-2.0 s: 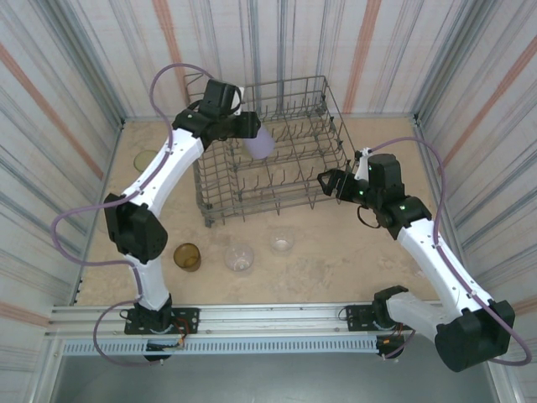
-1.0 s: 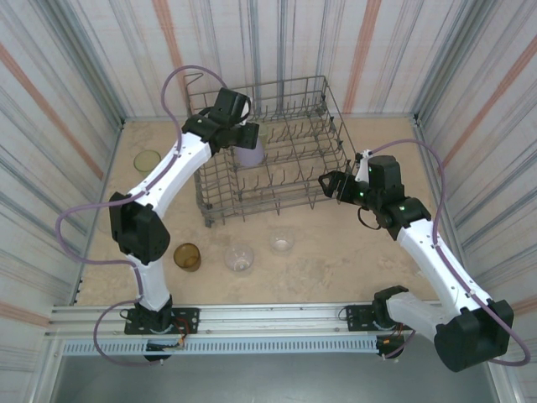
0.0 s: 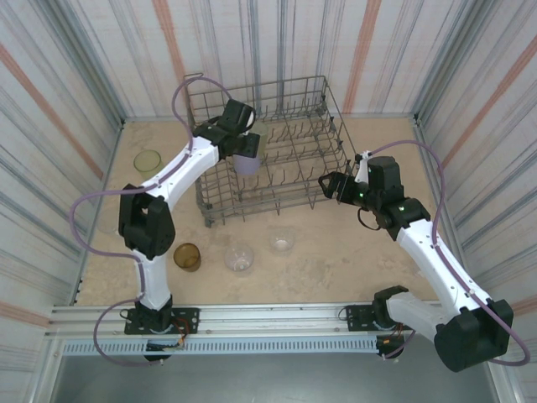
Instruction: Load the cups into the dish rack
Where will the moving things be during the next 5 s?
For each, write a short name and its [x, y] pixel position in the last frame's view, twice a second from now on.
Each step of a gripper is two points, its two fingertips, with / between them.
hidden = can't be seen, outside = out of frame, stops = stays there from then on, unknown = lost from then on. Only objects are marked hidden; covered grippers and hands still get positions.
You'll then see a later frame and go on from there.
robot's left gripper: [235, 141]/[254, 146] [233, 144]/[252, 148] [234, 148]/[253, 151] [227, 151]/[256, 155] [224, 148]/[254, 150] [221, 153]/[251, 155] [212, 165]/[242, 167] [210, 172]/[240, 173] stops
robot's right gripper: [320, 180]/[345, 187] [321, 180]/[346, 186] [323, 181]/[347, 188] [326, 184]/[351, 191] [331, 189]/[357, 197] [340, 193]/[367, 203] [319, 211]/[346, 219] [297, 225]/[325, 226] [287, 230]/[311, 229] [288, 233]/[304, 232] [291, 232]/[294, 232]

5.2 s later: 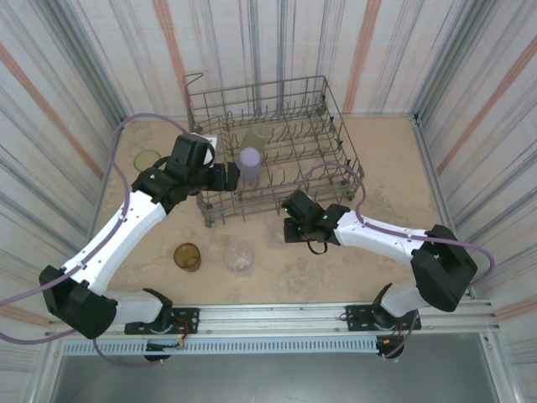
small clear cup: [281, 233] [287, 229] [293, 224] [292, 215] [283, 201] [282, 178] [283, 152] [279, 138] [272, 131] [266, 130] [262, 130]
robot's left gripper: [208, 172]/[238, 173] [208, 172]/[238, 173] [209, 173]/[239, 174] [208, 173]/[239, 174] [208, 173]/[239, 174] [207, 162]/[237, 161] [223, 146]/[249, 136] [240, 132]/[257, 114] [247, 135]/[258, 112] [251, 137]/[257, 115] [253, 138]/[256, 116]
robot's right gripper: [291, 231]/[292, 231] [295, 226]/[295, 226] [301, 222]/[302, 222] [307, 214]/[308, 214] [298, 199]/[299, 199] [298, 175]/[298, 175] [300, 150]/[300, 150] [293, 139]/[293, 139] [288, 131]/[288, 131] [279, 133]/[279, 133] [274, 133]/[274, 133]

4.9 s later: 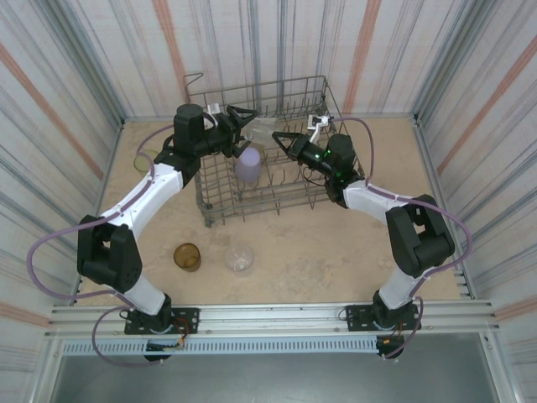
small clear cup: [262, 131] [263, 129] [266, 123] [271, 115] [277, 109] [289, 116] [288, 125] [285, 129] [285, 133] [287, 136] [288, 137]
robot's left gripper: [253, 137]/[257, 114] [254, 135]/[256, 117] [256, 131]/[258, 115] [258, 111]/[262, 96] [265, 105]/[274, 94] [272, 108]/[285, 102] [277, 110]/[293, 109] [274, 112]/[290, 113] [275, 118]/[291, 120] [279, 122]/[295, 126] [272, 116]/[298, 124]
robot's right gripper: [274, 134]/[274, 134] [274, 133]/[274, 133] [271, 130]/[272, 132] [281, 123]/[287, 131] [314, 132]/[327, 140] [334, 152]/[355, 161] [345, 161]/[366, 171] [348, 161]/[369, 170] stops

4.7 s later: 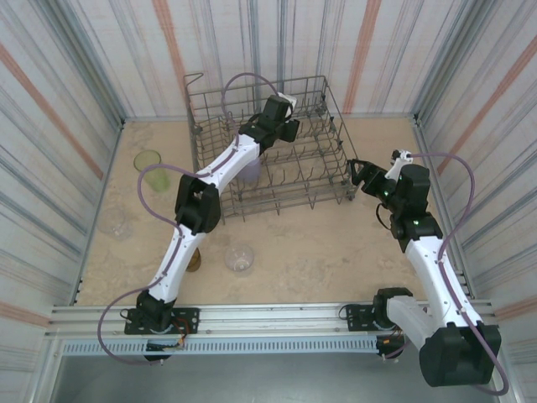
robot's left gripper: [278, 120]/[294, 126] [271, 116]/[296, 124] [253, 116]/[280, 122] [243, 102]/[273, 105] [228, 126]/[259, 129] [201, 148]/[234, 150] [178, 192]/[211, 190] [170, 226]/[199, 220] [182, 252]/[200, 247] [188, 256]/[206, 251] [197, 254]/[199, 254]
robot's right gripper: [353, 162]/[374, 171] [353, 162]/[374, 171] [354, 164]/[374, 174] [344, 173]/[365, 183] [317, 166]/[343, 174] [279, 176]/[307, 177] [271, 183]/[300, 181] [277, 185]/[306, 183] [283, 181]/[312, 180] [283, 182]/[312, 181] [284, 185]/[313, 184]

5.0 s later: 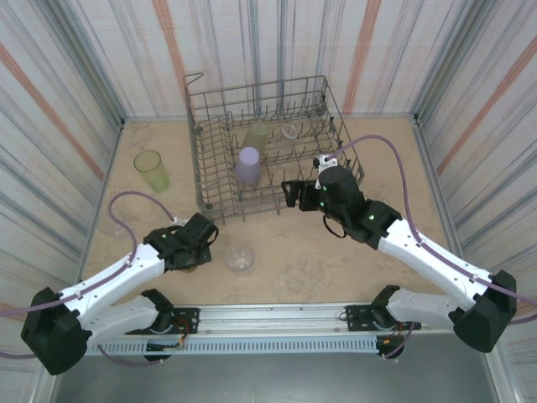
amber cup: [187, 257] hidden hidden hidden hidden hidden hidden [199, 144] [220, 127] [242, 119] [255, 115]
robot's left gripper: [197, 254]/[198, 254] [193, 244]/[195, 243] [185, 223]/[186, 223] [185, 198]/[186, 197] [193, 174]/[194, 174] [200, 168]/[201, 168] [175, 164]/[176, 163] [200, 147]/[201, 146] [224, 121]/[225, 121] [245, 116]/[246, 116] [256, 111]/[256, 111]
robot's right gripper: [284, 185]/[314, 184] [286, 185]/[315, 185] [288, 185]/[317, 185] [290, 182]/[318, 184] [287, 182]/[314, 184] [285, 171]/[311, 175] [284, 172]/[309, 176] [283, 165]/[306, 171] [282, 150]/[299, 159] [280, 135]/[291, 146] [278, 118]/[282, 131]

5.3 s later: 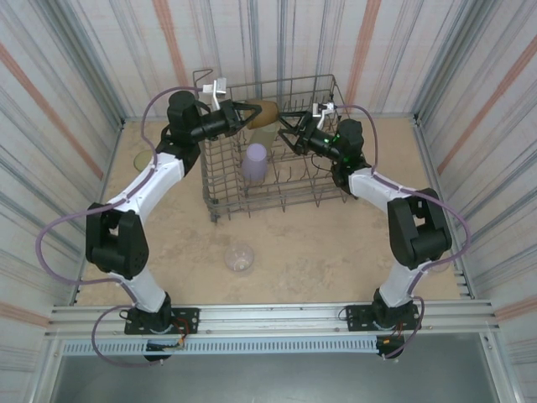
amber cup: [262, 113] [267, 116] [270, 118] [272, 119] [281, 117] [296, 116] [304, 119] [313, 121] [318, 119] [316, 122] [316, 123]
robot's left gripper: [260, 110]/[260, 109] [265, 113]/[266, 112] [271, 113]/[271, 113] [271, 115]/[273, 111] [262, 121]/[268, 112] [239, 129]/[249, 119] [229, 148]/[243, 140] [218, 152]/[234, 144] stops
robot's right gripper: [277, 115]/[279, 130] [278, 104]/[276, 120] [277, 106]/[276, 118] [276, 109]/[275, 119] [285, 106]/[286, 115] [298, 105]/[308, 112] [303, 102]/[320, 104] [306, 111]/[324, 110] [312, 108]/[330, 107] [311, 111]/[328, 110] [311, 113]/[328, 112]

